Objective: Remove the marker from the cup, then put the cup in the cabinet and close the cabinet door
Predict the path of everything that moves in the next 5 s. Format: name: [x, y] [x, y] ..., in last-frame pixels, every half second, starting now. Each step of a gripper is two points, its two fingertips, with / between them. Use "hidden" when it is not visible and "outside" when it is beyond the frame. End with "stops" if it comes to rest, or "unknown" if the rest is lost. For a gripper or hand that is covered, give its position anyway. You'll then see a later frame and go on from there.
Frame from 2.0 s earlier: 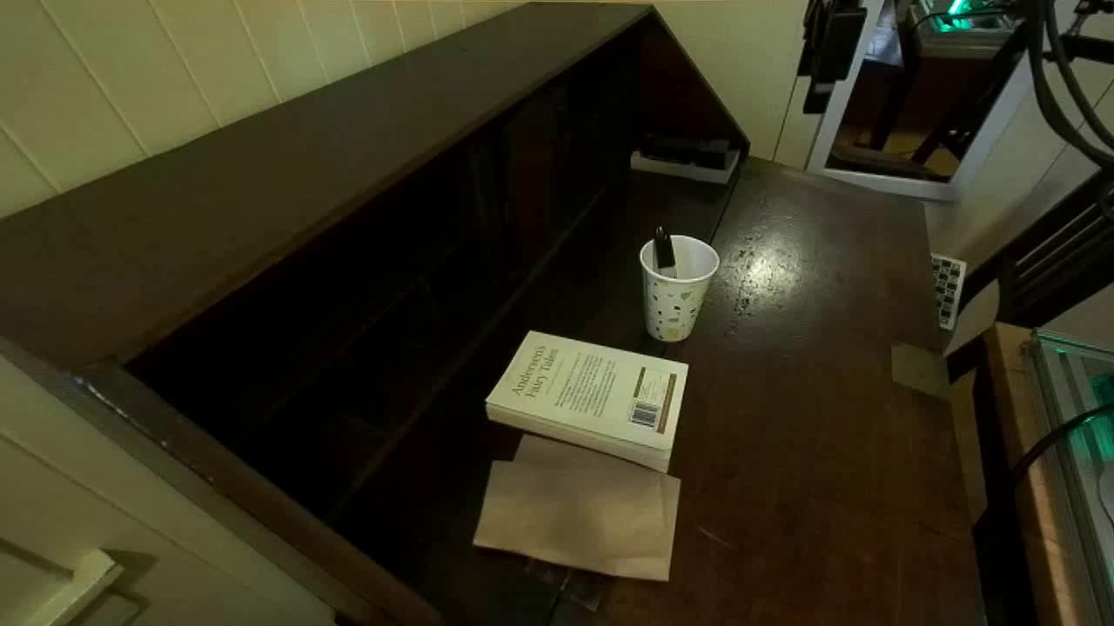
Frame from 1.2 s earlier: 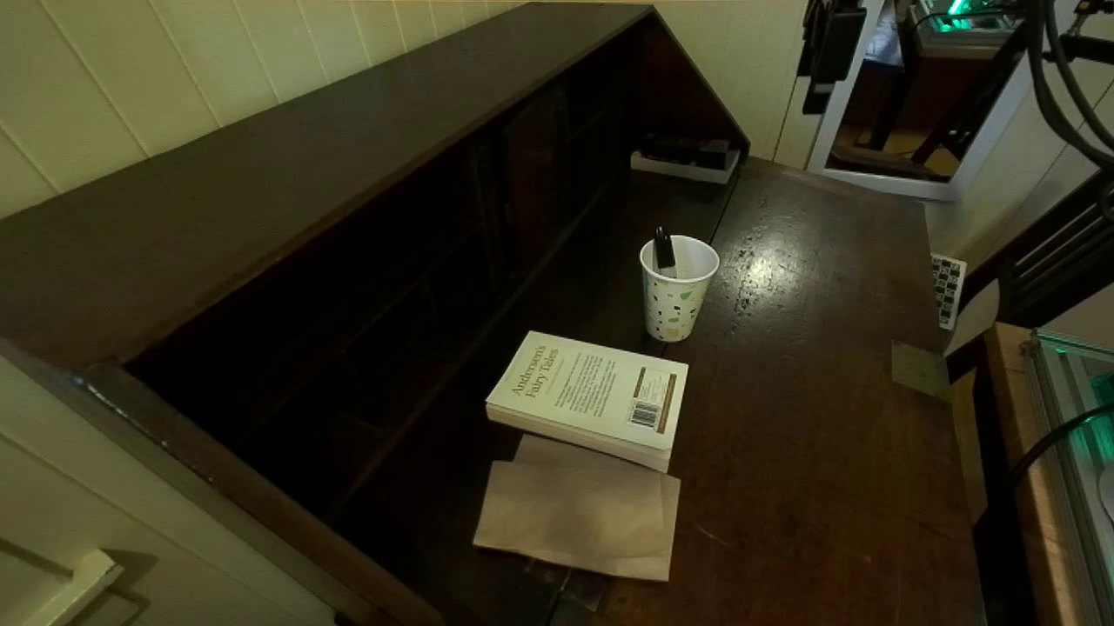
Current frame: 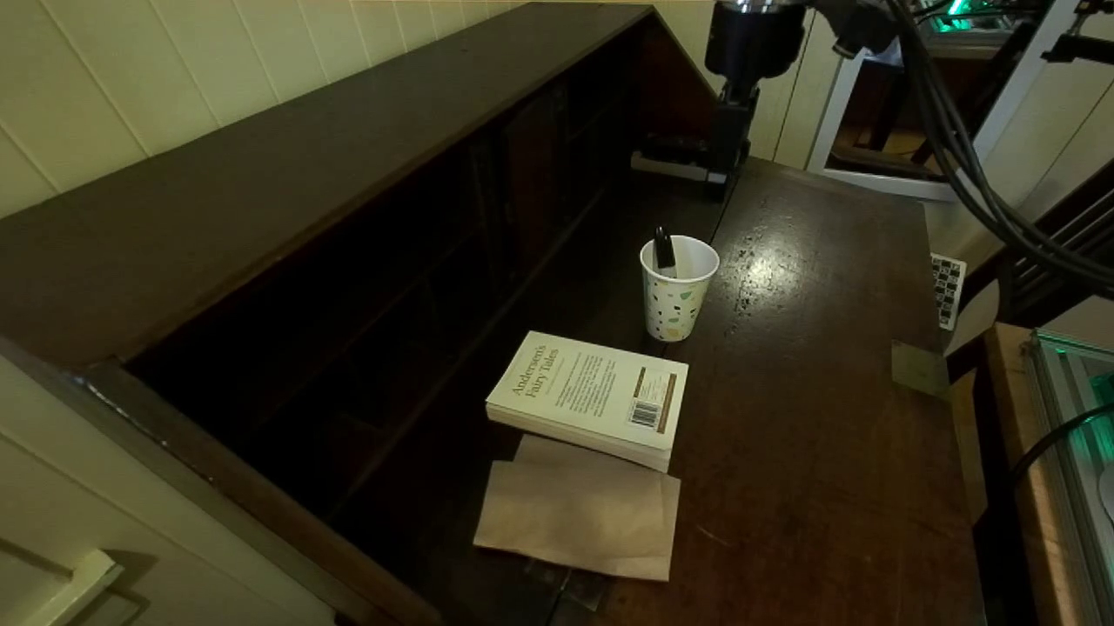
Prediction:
black and grey marker: [668, 278] [668, 278] [668, 278] [668, 278] [668, 278] [668, 278] [668, 278] [670, 278] [664, 275] [656, 270] [644, 250]
gripper: [725, 163]/[711, 197] [717, 174]/[694, 208] [717, 181]/[688, 213] [696, 191]/[659, 217] [685, 209]/[649, 232] [673, 217]/[649, 232] [672, 223]/[648, 238] [665, 232]/[654, 239] [661, 231]/[652, 236] [652, 224]/[642, 229] [643, 202]/[632, 206]

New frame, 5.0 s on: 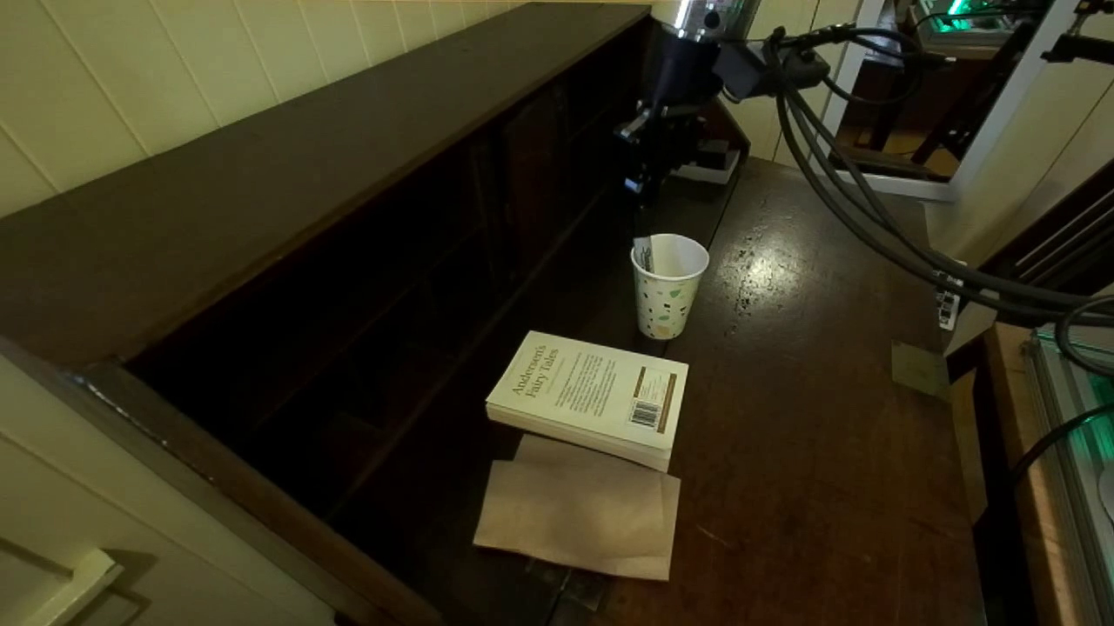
black and grey marker: [644, 250] [642, 204] [672, 160] [704, 145] [707, 176] [687, 205] [677, 216] [671, 223] [664, 230] stops
gripper: [643, 202]/[632, 206] [647, 159]/[636, 160] [684, 113]/[673, 111] [725, 100]/[714, 97] [721, 139]/[711, 138] [698, 168]/[688, 168] [693, 175]/[672, 176] [703, 161]/[662, 161] [685, 129]/[642, 134] [646, 129]/[602, 147] [605, 134]/[559, 163]

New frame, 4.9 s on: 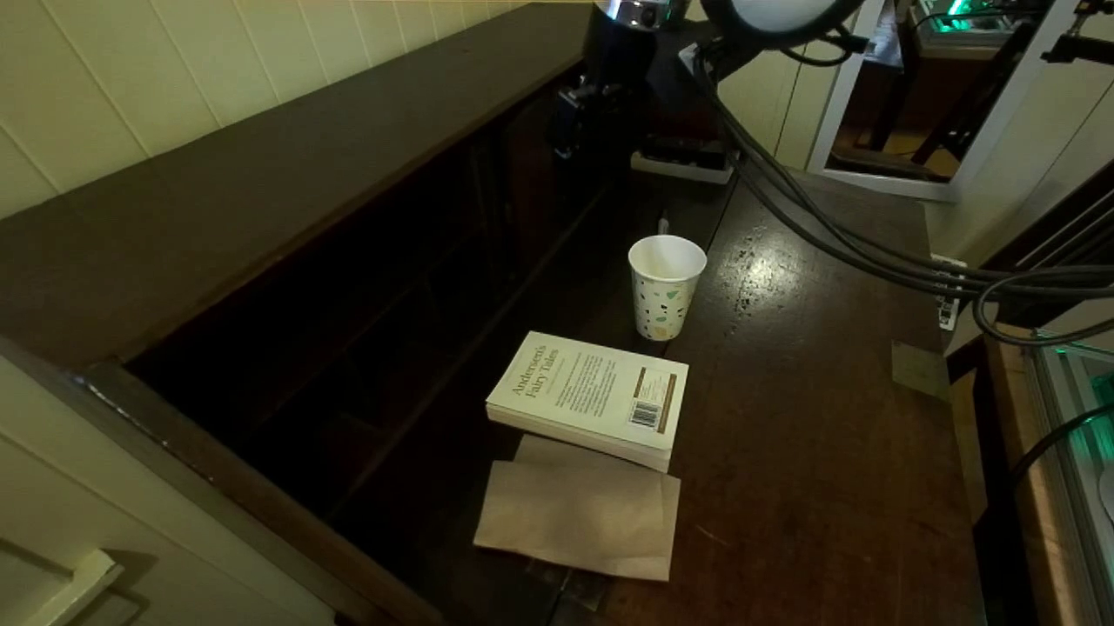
dark wooden cabinet door: [534, 176] [534, 176] [534, 176] [534, 176] [534, 176] [534, 176] [534, 176] [534, 176] [536, 177] [546, 181] [566, 182]
gripper: [611, 133]/[565, 161] [586, 147]/[540, 181] [588, 125]/[543, 163] [573, 138]/[523, 177] [564, 140]/[514, 178] [554, 140]/[504, 179] [547, 145]/[498, 183] [550, 145]/[501, 184] [553, 142]/[504, 181] [567, 140]/[521, 183] [608, 137]/[562, 183]

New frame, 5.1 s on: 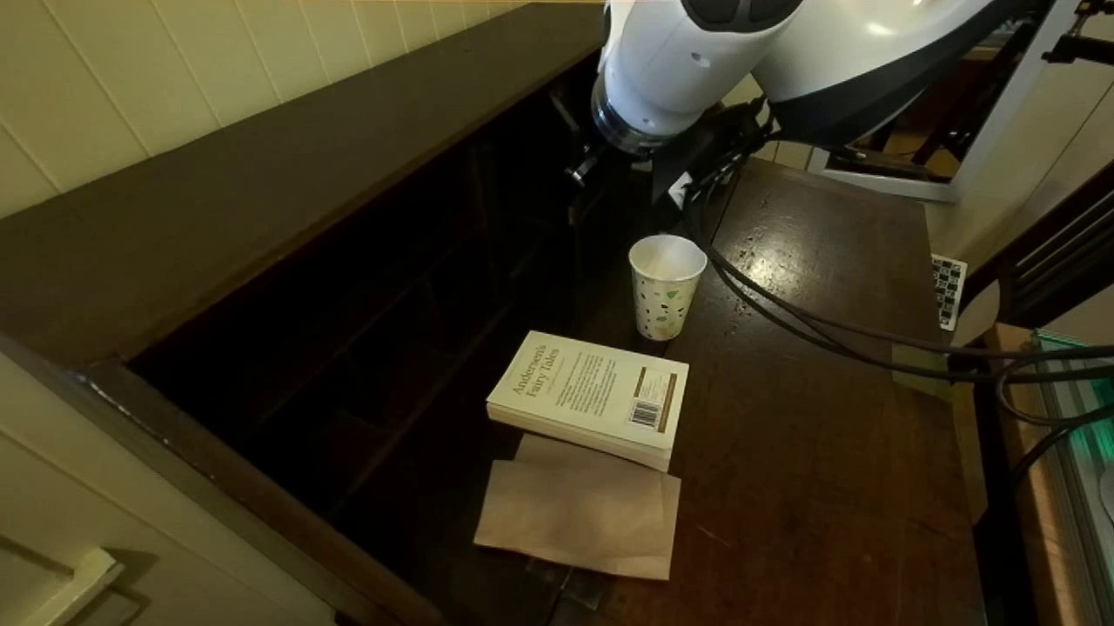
dark wooden cabinet door: [569, 183] [594, 173] [604, 165] stops
gripper: [614, 137]/[568, 183] [659, 102]/[609, 146] [681, 84]/[629, 128] [705, 57]/[649, 101] [692, 21]/[629, 58] [668, 97]/[609, 114] [694, 212]/[643, 231] [702, 175]/[652, 191] [706, 178]/[655, 194] [716, 197]/[665, 215] [717, 219]/[667, 241]

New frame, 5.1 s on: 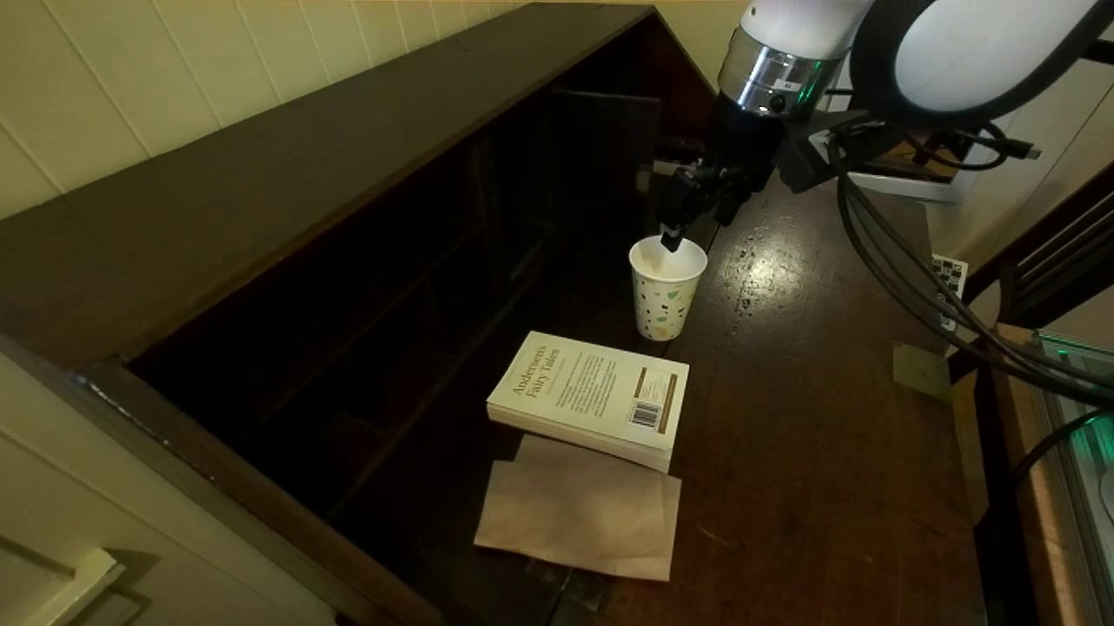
patterned paper cup: [665, 285] [651, 274] [637, 262] [612, 244] [577, 231] [553, 220] [534, 211] [520, 207] [511, 209] stops
gripper: [715, 222]/[666, 243] [693, 247]/[662, 262] [659, 238]/[654, 240] [632, 217]/[630, 218] [597, 208]/[595, 208] [572, 196]/[571, 196] [556, 190]/[555, 190] [538, 188]/[536, 187] [528, 189]/[527, 189] [533, 187]/[511, 184] [543, 186]/[493, 178]

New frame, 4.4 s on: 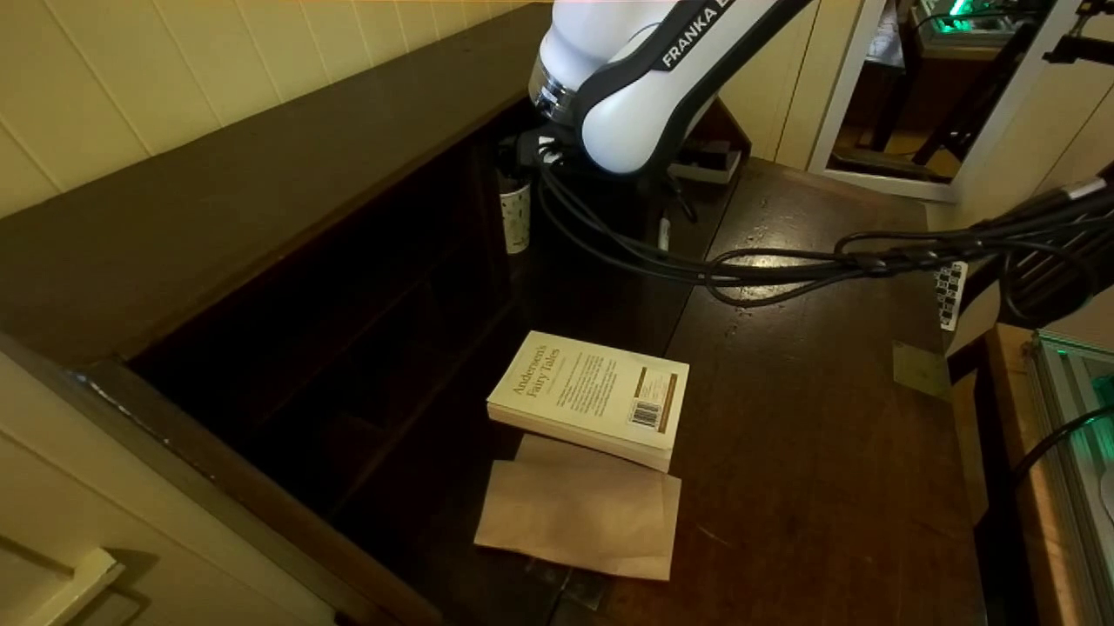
gripper: [531, 188]/[516, 186] [541, 184]/[496, 177] [537, 186]/[489, 179] [544, 181]/[491, 176] [549, 171]/[495, 170] [556, 163]/[502, 167] [556, 177]/[502, 188] [569, 181]/[515, 200] [600, 166]/[545, 191] [631, 140]/[576, 164] [648, 115]/[596, 135]

